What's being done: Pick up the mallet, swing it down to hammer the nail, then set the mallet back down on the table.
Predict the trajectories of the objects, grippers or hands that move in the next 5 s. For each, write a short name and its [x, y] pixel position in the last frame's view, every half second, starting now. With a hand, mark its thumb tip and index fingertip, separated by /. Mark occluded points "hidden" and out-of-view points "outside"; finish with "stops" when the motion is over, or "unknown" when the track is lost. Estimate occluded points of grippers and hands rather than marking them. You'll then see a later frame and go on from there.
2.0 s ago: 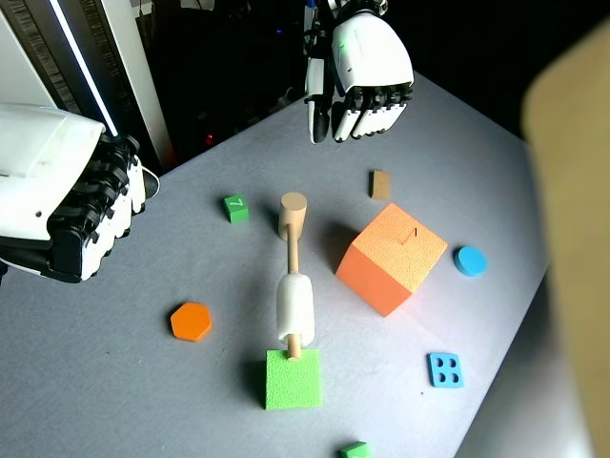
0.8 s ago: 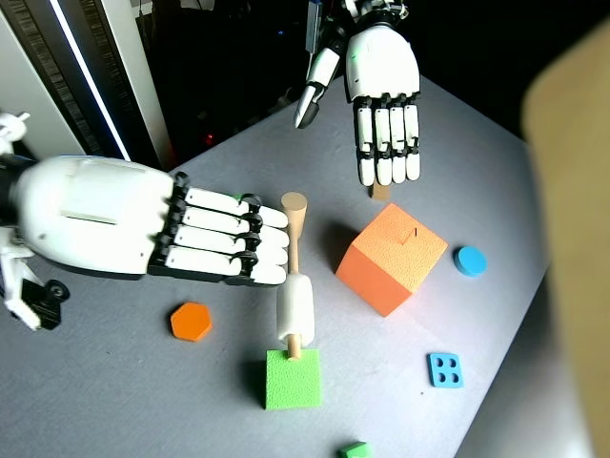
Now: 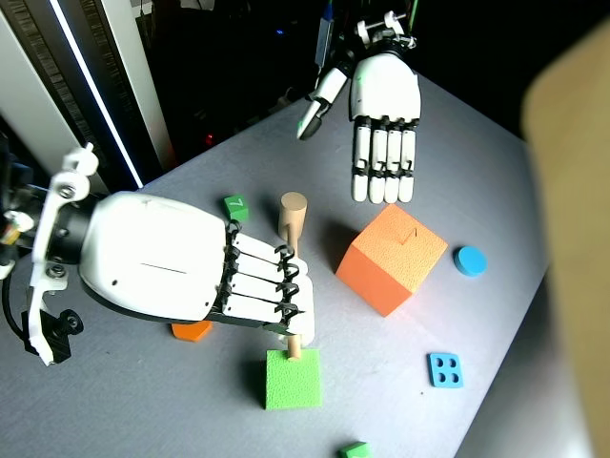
wooden mallet with white grip: [295, 277] [295, 277] [295, 277] [295, 277] [295, 277] [295, 277] [295, 277] [295, 277] [298, 277] [301, 277] [280, 273]
green foam cube: [293, 379] [293, 379] [293, 379] [293, 379] [293, 379] [293, 379] [293, 379] [293, 379] [292, 379] [292, 379] [276, 384]
left robot hand: [238, 239]/[306, 266] [269, 253]/[331, 273] [288, 260]/[340, 276] [303, 265]/[346, 279] [315, 272]/[353, 287] [312, 273]/[345, 288] [307, 281]/[343, 297] [309, 281]/[344, 295] [313, 279]/[332, 286] [315, 279]/[325, 281] [296, 277]/[304, 279]
right robot hand: [300, 138]/[359, 200] [310, 147]/[367, 207] [314, 152]/[371, 211] [316, 157]/[373, 216] [320, 160]/[377, 219] stops

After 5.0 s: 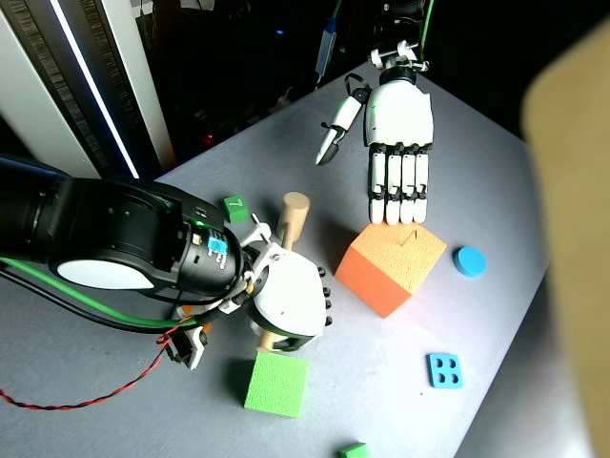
wooden mallet with white grip: [280, 273] [274, 266] [274, 253] [274, 239] [302, 241] [334, 245] [356, 241] [381, 237] [371, 249] [341, 280] [370, 269]
left robot hand: [296, 277]/[304, 279] [292, 267]/[300, 268] [294, 250]/[304, 253] [297, 232]/[307, 239] [324, 231]/[337, 238] [355, 233]/[370, 240] [378, 231]/[394, 240] [404, 228]/[420, 238] [390, 242]/[404, 252] [351, 276]/[360, 289] [384, 265]/[397, 277]

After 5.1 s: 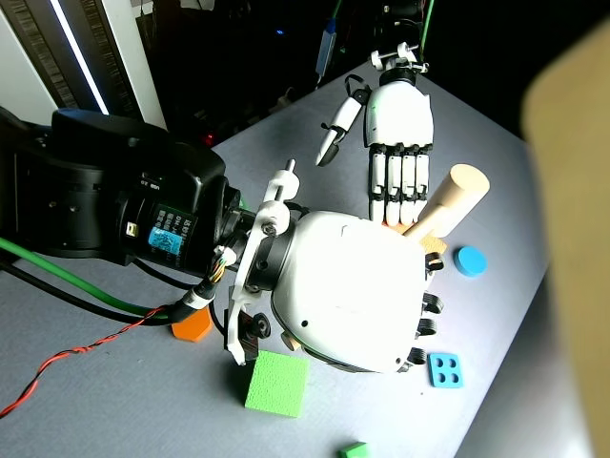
wooden mallet with white grip: [378, 264] [349, 273] [324, 257] [300, 241] [286, 242] [280, 254] [280, 250] [279, 248] [276, 246] [267, 245] [262, 257]
left robot hand: [395, 260]/[409, 272] [360, 269]/[369, 281] [338, 254]/[347, 264] [316, 239]/[324, 248] [302, 239]/[310, 246] [294, 249]/[301, 255] [292, 246]/[299, 252] [290, 244]/[299, 250] [285, 243]/[305, 253] [273, 244]/[307, 259] [266, 244]/[300, 266]
right robot hand: [318, 165]/[376, 223] [318, 165]/[376, 223] [318, 165]/[376, 224] [318, 165]/[376, 224] [319, 165]/[377, 225] [320, 166]/[377, 227] [332, 159]/[396, 222] [339, 151]/[407, 215] [334, 143]/[401, 208] [324, 140]/[389, 206] [322, 139]/[386, 205]

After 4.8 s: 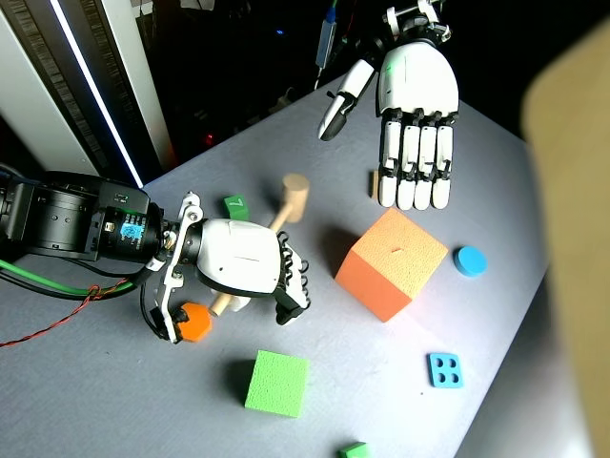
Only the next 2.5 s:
wooden mallet with white grip: [259, 248] [265, 271] [275, 277] stops
left robot hand: [265, 244]/[301, 264] [267, 244]/[299, 268] [241, 232]/[294, 263] [201, 195]/[284, 238] [182, 204]/[237, 235] [188, 231]/[184, 238]
right robot hand: [322, 139]/[386, 205] [322, 139]/[387, 205] [323, 137]/[389, 203] [323, 136]/[382, 204] [312, 139]/[357, 177] [313, 149]/[336, 158]

